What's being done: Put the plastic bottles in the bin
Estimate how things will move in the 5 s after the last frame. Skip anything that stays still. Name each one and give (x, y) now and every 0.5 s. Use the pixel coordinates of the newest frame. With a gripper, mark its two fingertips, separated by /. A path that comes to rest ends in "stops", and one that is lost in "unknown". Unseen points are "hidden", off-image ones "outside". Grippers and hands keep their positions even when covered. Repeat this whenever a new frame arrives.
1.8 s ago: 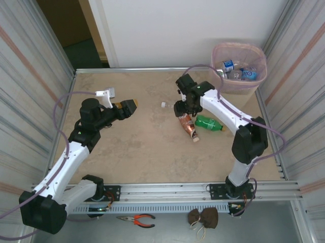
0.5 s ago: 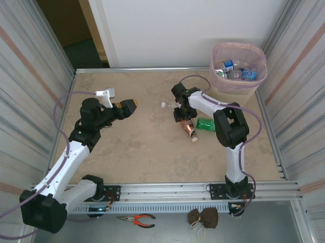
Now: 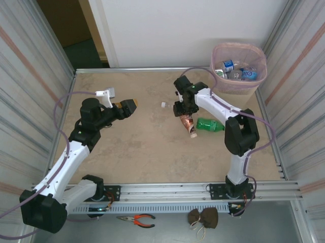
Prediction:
brown coffee bottle: (187, 123) (197, 100) (228, 67) (249, 59) (253, 64) (252, 67) (251, 70) (250, 72) (248, 72) (247, 71) (248, 68)
robot's right gripper: (179, 113)/(188, 111) (189, 88)/(198, 87) (225, 48)/(235, 50) (250, 38)/(261, 40) (251, 54)/(261, 55) (246, 63)/(257, 65) (245, 63)/(259, 65) (250, 59)/(258, 60) (247, 64)/(253, 65) (244, 63)/(250, 64) (208, 86)/(217, 82)

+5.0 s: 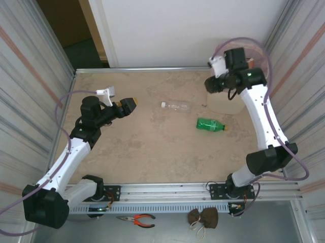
green bottle: (211, 125) (211, 125) (211, 125) (213, 126) (213, 126) (211, 120) (208, 91) (221, 68) (235, 49) (229, 53) (225, 56)
robot's right gripper: (209, 85)/(217, 81) (195, 119)/(200, 108) (195, 130)/(199, 116) (199, 130)/(204, 119) (200, 130)/(203, 121) (195, 123)/(200, 115) (196, 83)/(204, 79) (238, 33)/(244, 40) (247, 31)/(251, 41) (232, 40)/(238, 49) (226, 41)/(234, 50)

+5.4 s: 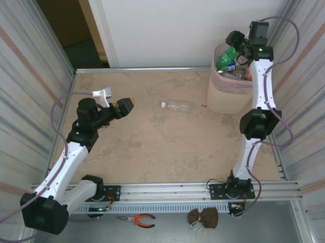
brown coffee bottle: (250, 71) (250, 71) (252, 71) (253, 71) (254, 70) (255, 69) stops
robot's left gripper: (125, 103)/(134, 101) (124, 103)/(133, 101) (125, 104)/(133, 102) (129, 104)/(137, 102) (142, 106)/(151, 100) (148, 113)/(155, 102) (157, 112)/(162, 100) (161, 111)/(164, 99) (165, 108)/(166, 100) (165, 106)/(166, 102) (165, 106)/(167, 99)
robot's right gripper: (230, 39)/(241, 46) (223, 43)/(231, 48) (230, 47)/(239, 52) (241, 52)/(250, 58) (235, 61)/(244, 66) (236, 64)/(246, 68) (236, 64)/(245, 68) (235, 63)/(244, 67) (238, 63)/(247, 66) (240, 63)/(249, 66) (240, 64)/(249, 67)

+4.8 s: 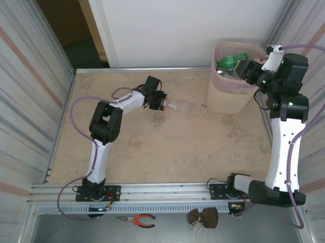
clear bottle with white cap: (178, 105) (178, 105) (177, 104) (173, 94) (169, 94) (167, 102) (167, 104) (175, 96) (213, 68) (231, 58) (231, 62)
robot's left gripper: (165, 107)/(166, 100) (166, 106)/(167, 100) (165, 104)/(167, 100) (161, 84)/(164, 81) (159, 80)/(162, 82) (162, 91)/(163, 96) (162, 93)/(163, 98) (158, 87)/(162, 100) (152, 86)/(158, 100) (153, 87)/(159, 100) (154, 89)/(160, 102)
robot's right gripper: (240, 63)/(249, 66) (241, 65)/(250, 68) (240, 66)/(249, 68) (214, 78)/(222, 77) (185, 93)/(193, 85) (164, 111)/(171, 94) (159, 112)/(163, 100) (163, 106)/(168, 95) (205, 61)/(214, 58) (241, 47)/(248, 55) (242, 54)/(243, 66)

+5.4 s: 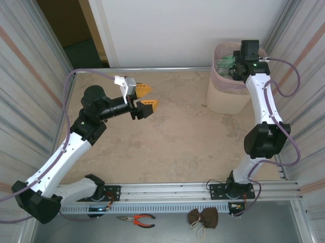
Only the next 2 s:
robot's left gripper: (152, 89)/(158, 102) (144, 87)/(153, 98) (118, 98)/(135, 103) (99, 119)/(118, 119) (103, 119)/(120, 122)
robot's right gripper: (238, 57)/(239, 74) (249, 54)/(251, 72) (238, 76)/(255, 87) (224, 112)/(243, 115) (224, 117)/(241, 121)

